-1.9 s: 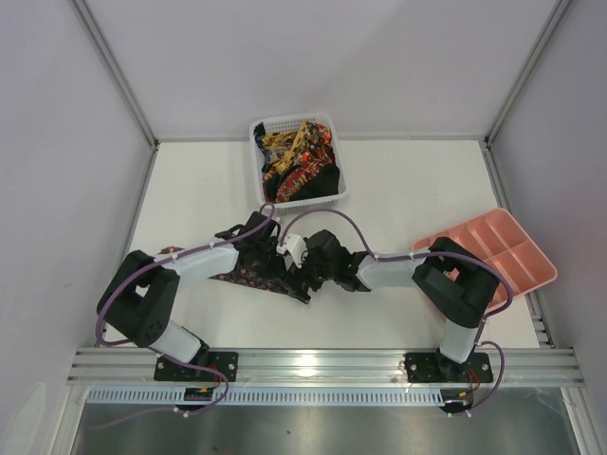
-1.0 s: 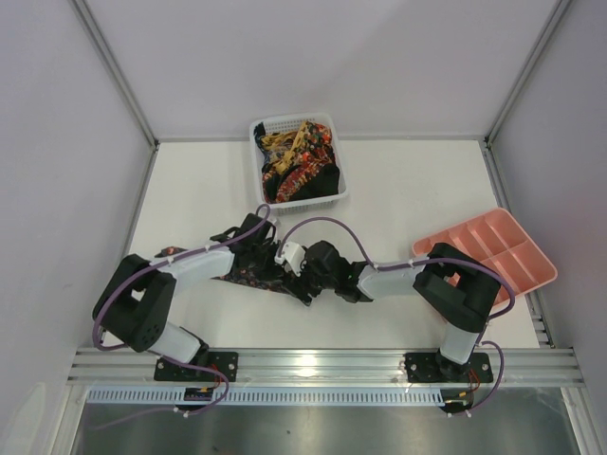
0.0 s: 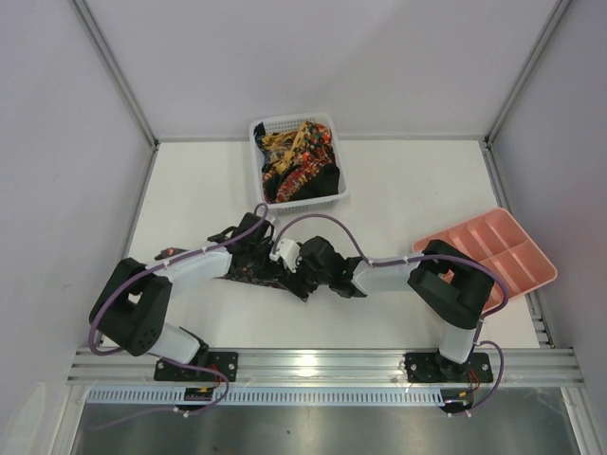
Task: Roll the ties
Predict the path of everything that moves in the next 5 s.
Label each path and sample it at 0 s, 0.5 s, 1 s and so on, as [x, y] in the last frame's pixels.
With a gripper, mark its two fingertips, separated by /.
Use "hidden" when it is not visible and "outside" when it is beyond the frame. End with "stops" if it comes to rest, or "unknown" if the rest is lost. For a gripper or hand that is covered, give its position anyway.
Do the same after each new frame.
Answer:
dark floral tie: [234, 272] [234, 272] [233, 271] [235, 271] [239, 272] [241, 272] [242, 272] [242, 272] stops
robot's right gripper: [290, 289]/[300, 268] [289, 289]/[295, 275] [291, 285]/[293, 280] [294, 295]/[307, 270] [304, 285]/[323, 263] [319, 266]/[320, 266] [303, 274]/[303, 274] [294, 277]/[294, 277] [295, 281]/[295, 281] [294, 282]/[294, 282] [301, 275]/[312, 276]

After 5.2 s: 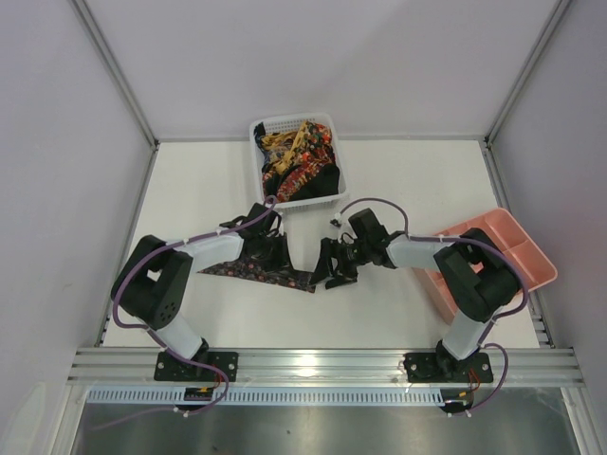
dark floral tie: [248, 271] [248, 271] [248, 271] [259, 274] [266, 276] [267, 275] [267, 273] [264, 271] [258, 269] stops
robot's left gripper: [294, 275]/[294, 275] [294, 275]/[294, 275] [295, 275]/[295, 275] [310, 290]/[310, 290] [315, 293]/[315, 293] [304, 285]/[304, 285] [311, 279]/[311, 279] [316, 280]/[316, 280] [311, 278]/[311, 278] [306, 278]/[306, 278] [302, 273]/[302, 273]
robot's right gripper: [310, 283]/[325, 286] [305, 281]/[316, 284] [307, 282]/[309, 283] [317, 281]/[319, 282] [325, 287]/[327, 288] [329, 286]/[332, 287] [329, 283]/[332, 284] [324, 282]/[327, 283] [313, 275]/[321, 277] stops

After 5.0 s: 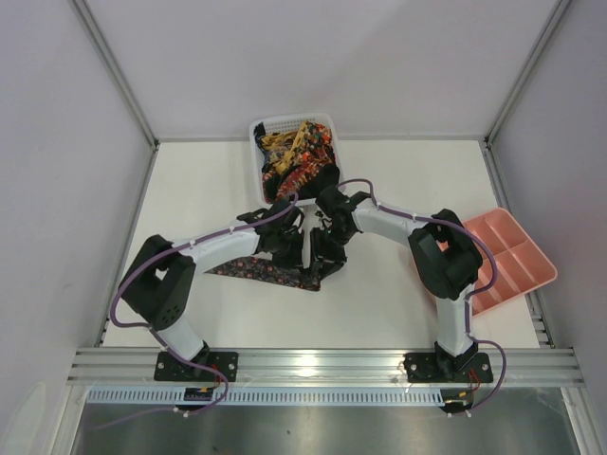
robot's left gripper: [303, 273]/[303, 273] [305, 272]/[305, 272] [302, 272]/[302, 272] [297, 271]/[297, 271] [290, 269]/[290, 269] [283, 266]/[283, 266] [278, 261]/[278, 261] [279, 264]/[279, 264] [281, 265]/[281, 265] [281, 265]/[281, 265] [292, 265]/[292, 265]
robot's right gripper: [310, 277]/[319, 279] [305, 275]/[320, 278] [305, 275]/[317, 278] [305, 272]/[308, 273] [301, 273]/[304, 274] [291, 270]/[304, 273] [289, 269]/[301, 272] [290, 268]/[295, 270] [290, 264]/[298, 266] [296, 264]/[296, 264] [295, 266]/[295, 266]

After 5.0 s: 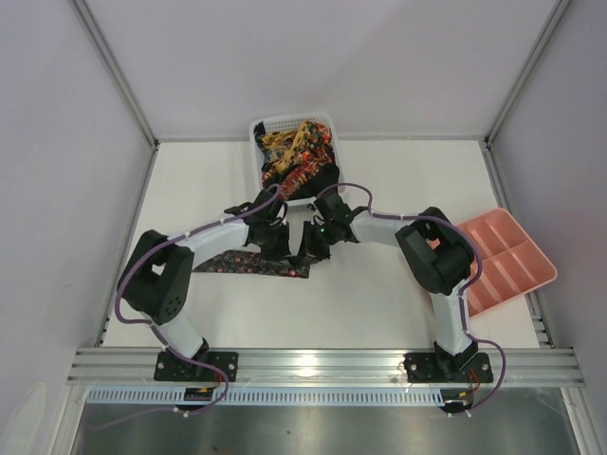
dark floral tie: [248, 264] [247, 262] [247, 262] [245, 261] [246, 261] [248, 261] [249, 261] [249, 261] [249, 261] [253, 265] [266, 273]
robot's left gripper: [292, 265]/[292, 265] [292, 265]/[292, 265] [276, 252]/[277, 251] [242, 225]/[243, 225] [279, 254]/[279, 254] [286, 256]/[286, 256] [288, 256]/[288, 256] stops
robot's right gripper: [295, 266]/[295, 266] [296, 265]/[298, 265] [294, 263]/[296, 263] [292, 264]/[293, 265] [291, 263]/[294, 264] [292, 263]/[295, 263] [302, 251]/[316, 254] [305, 257]/[323, 264] [295, 259]/[308, 265] [302, 262]/[307, 264] [325, 275]/[331, 276]

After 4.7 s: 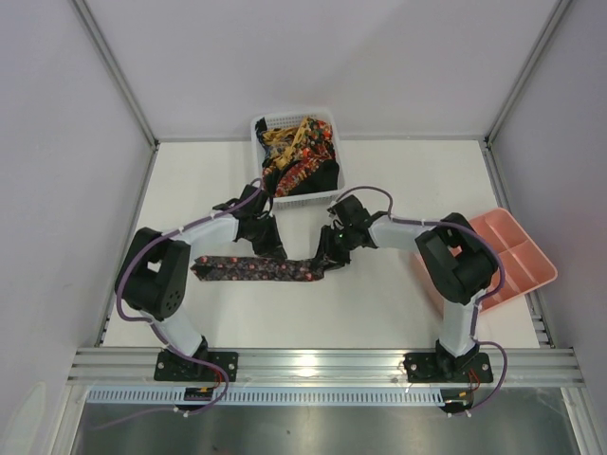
dark floral tie: [258, 269] [274, 277] [283, 282] [279, 282] [273, 284] [271, 287] [270, 289] [270, 289] [270, 289] [269, 289] [264, 289]
robot's left gripper: [286, 257]/[286, 257] [317, 267]/[317, 267] [325, 280]/[325, 280] [324, 280]/[324, 280] [313, 282]/[313, 282] [306, 279]/[306, 279] [308, 281]/[308, 281] [310, 281]/[310, 281] [310, 282]/[310, 282] [301, 286]/[301, 286] [289, 282]/[289, 282]
robot's right gripper: [313, 268]/[318, 270] [336, 280]/[342, 281] [339, 282]/[345, 283] [327, 281]/[337, 282] [320, 280]/[324, 281] [319, 280]/[323, 280] [311, 282]/[324, 283] [310, 281]/[329, 281] [309, 278]/[327, 278] [307, 285]/[318, 285] [298, 283]/[314, 283]

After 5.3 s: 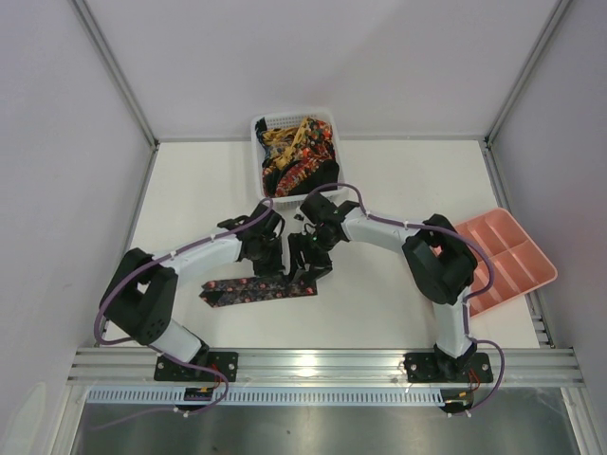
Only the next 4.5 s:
dark floral tie: [259, 289] [252, 289] [250, 288] [247, 287] [244, 287] [243, 286] [242, 286] [241, 287] [258, 288] [274, 289]
robot's left gripper: [284, 280]/[284, 280] [280, 277]/[280, 277] [277, 277]/[277, 277] [279, 271]/[279, 271] [278, 272]/[278, 272] [277, 272]/[277, 272] [276, 272]/[276, 272] [277, 272]/[277, 272] [289, 275]/[289, 275] [311, 282]/[311, 282]
robot's right gripper: [291, 282]/[307, 282] [288, 280]/[302, 282] [289, 275]/[297, 277] [287, 279]/[290, 280] [287, 278]/[293, 279] [292, 264]/[309, 267] [285, 275]/[300, 277] [285, 278]/[291, 279] [300, 279]/[304, 280] [322, 287]/[326, 288]

